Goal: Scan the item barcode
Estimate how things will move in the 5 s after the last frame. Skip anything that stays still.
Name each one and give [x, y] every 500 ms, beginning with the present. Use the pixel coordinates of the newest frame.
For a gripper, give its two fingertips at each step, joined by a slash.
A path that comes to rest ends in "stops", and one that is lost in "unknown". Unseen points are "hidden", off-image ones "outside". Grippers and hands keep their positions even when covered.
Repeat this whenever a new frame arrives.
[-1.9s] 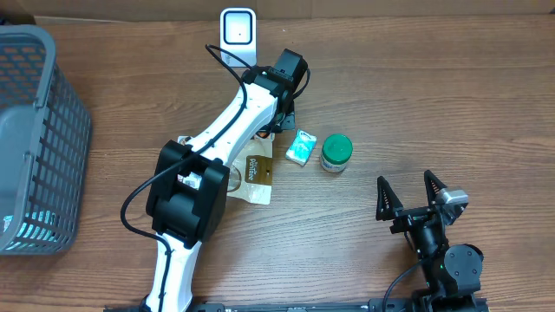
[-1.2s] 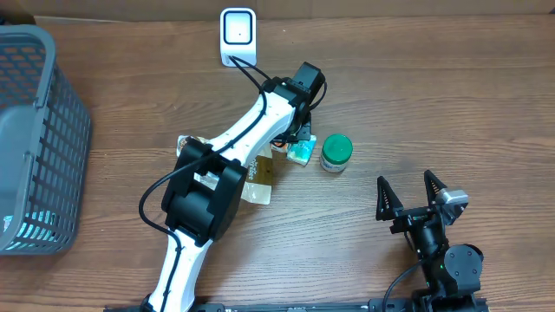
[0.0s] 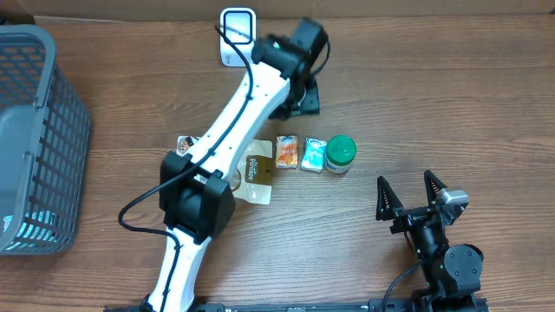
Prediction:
larger teal wrapped packet: [29, 226] [29, 226] [29, 226] [29, 226] [29, 226] [29, 226] [30, 228] [30, 228] hidden hidden [2, 125]
robot's left gripper: [285, 111]/[309, 108] [216, 48]/[238, 43] outside/[15, 36] outside [26, 201]/[37, 180] [37, 218]/[50, 195] [20, 213]/[34, 189] [29, 226]/[45, 202] [36, 236]/[50, 219] [42, 223]/[42, 222] outside

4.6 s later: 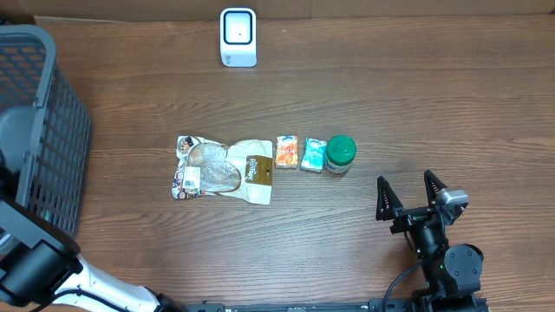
small orange packet: [287, 152] [287, 152] [287, 152] [287, 152] [287, 152] [288, 152] [288, 152] [288, 152] [288, 152] [288, 151] [293, 138]
larger teal wrapped packet: hidden [2, 125] [69, 134] [136, 143] [175, 153] [171, 163] [166, 167] stops
robot's left gripper: [36, 213]/[36, 212] outside/[0, 99] [136, 79]/[136, 79] [172, 134]/[173, 134] [181, 165]/[181, 165] [172, 166]/[181, 169] [168, 146]/[194, 159] [258, 168]/[270, 195] [267, 209]/[267, 209] [265, 199]/[265, 199] [258, 149]/[258, 149]

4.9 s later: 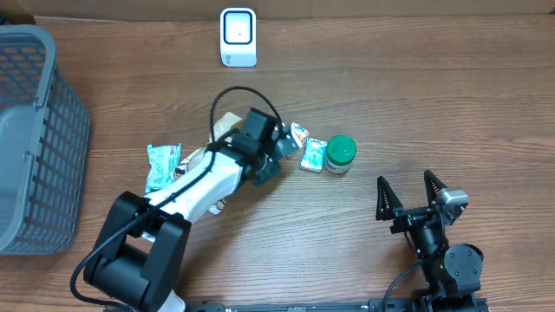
robot's left gripper: [265, 155]/[265, 155] [236, 137]/[236, 137] [219, 102]/[227, 105] [206, 84]/[245, 93] [119, 68]/[167, 65] [69, 71]/[118, 67] [65, 71]/[120, 68] stops
robot's right gripper: [382, 179]/[423, 172] [382, 179]/[423, 172] [382, 179]/[423, 172] [382, 179]/[423, 172] [371, 191]/[410, 181] [374, 171]/[416, 167] [365, 139]/[406, 143] [354, 135]/[393, 140] [353, 126]/[388, 135] [324, 130]/[360, 138] [321, 127]/[356, 138]

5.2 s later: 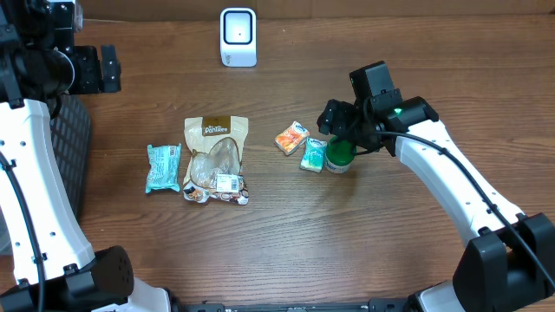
robot's right gripper: [321, 124]/[353, 135] [326, 136]/[358, 146] [318, 148]/[349, 150] [325, 152]/[349, 151] [329, 161]/[348, 146] [332, 163]/[345, 139] [319, 140]/[358, 129] [326, 143]/[363, 137] [331, 142]/[365, 141] [327, 152]/[360, 151] [326, 155]/[357, 153]

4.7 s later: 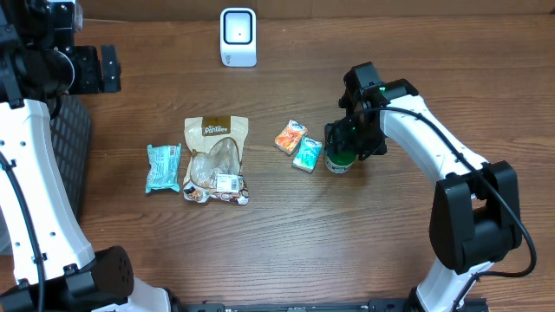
jar with green lid: [341, 154] [341, 154] [339, 156] [318, 141] [283, 110] [271, 75] hidden hidden hidden [239, 7] [241, 7]
robot's right gripper: [328, 152]/[359, 152] [327, 156]/[357, 154] [334, 153]/[354, 151] [312, 130]/[331, 130] [280, 105]/[288, 104] [270, 81]/[286, 79] [253, 8]/[276, 1] [242, 9]/outside [241, 18]/outside [241, 20]/[248, 0] [244, 34]/[257, 16]

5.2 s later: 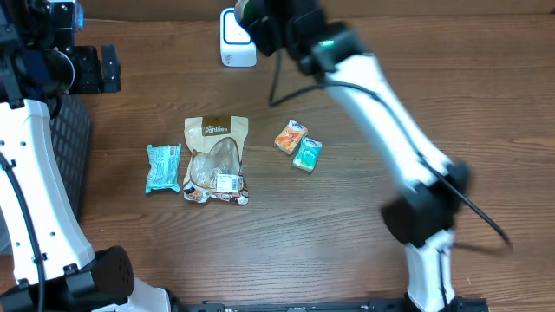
jar with green lid: [251, 10] [349, 79] [387, 124] [391, 126] [394, 126] [394, 128] [401, 127] [408, 131] stops
robot's right gripper: [252, 24]/[272, 8] [347, 86]/[371, 83] [377, 122]/[399, 124] [379, 125]/[401, 127] [386, 120]/[408, 121] [385, 125]/[406, 126] [396, 123]/[417, 124] [396, 126]/[427, 130] [389, 96]/[430, 103] [350, 107]/[375, 114] [314, 144]/[335, 148]

